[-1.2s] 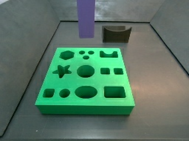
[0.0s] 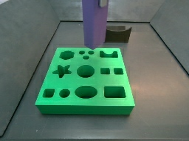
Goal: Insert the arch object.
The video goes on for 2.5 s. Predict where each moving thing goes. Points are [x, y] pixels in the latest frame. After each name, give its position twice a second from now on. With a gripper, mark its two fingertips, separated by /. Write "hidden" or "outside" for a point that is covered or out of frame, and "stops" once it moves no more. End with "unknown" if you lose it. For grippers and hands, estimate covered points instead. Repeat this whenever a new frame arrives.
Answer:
purple arch peg: [95, 21] [104, 26] [109, 28] [110, 31] [111, 34] [111, 38]
robot gripper: [103, 6]/[89, 3] [109, 16]/[100, 12] [112, 21]/[108, 15] [111, 24]/[110, 18] [111, 28]/[111, 22] [112, 32]/[112, 25]

